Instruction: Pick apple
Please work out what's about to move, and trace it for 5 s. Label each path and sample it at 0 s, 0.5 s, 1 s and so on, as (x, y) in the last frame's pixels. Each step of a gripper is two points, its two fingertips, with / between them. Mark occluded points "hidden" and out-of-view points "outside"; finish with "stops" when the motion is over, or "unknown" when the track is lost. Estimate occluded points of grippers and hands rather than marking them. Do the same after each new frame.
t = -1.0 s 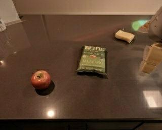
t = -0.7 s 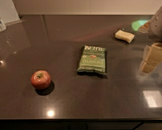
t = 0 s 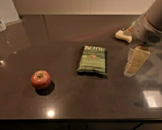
red apple: (41, 80) (41, 80) (41, 80) (41, 80) (41, 80) (41, 80) (41, 80) (41, 80) (39, 82) (37, 75) (37, 63)
robot gripper: (128, 75)/(124, 34) (115, 76)/(112, 38) (103, 78)/(100, 43) (92, 82)/(90, 48) (80, 84)/(78, 51) (67, 87)/(66, 54) (56, 92)/(54, 59) (45, 96)/(44, 65) (36, 94)/(36, 73) (33, 87)/(34, 67) (33, 74)/(33, 54)

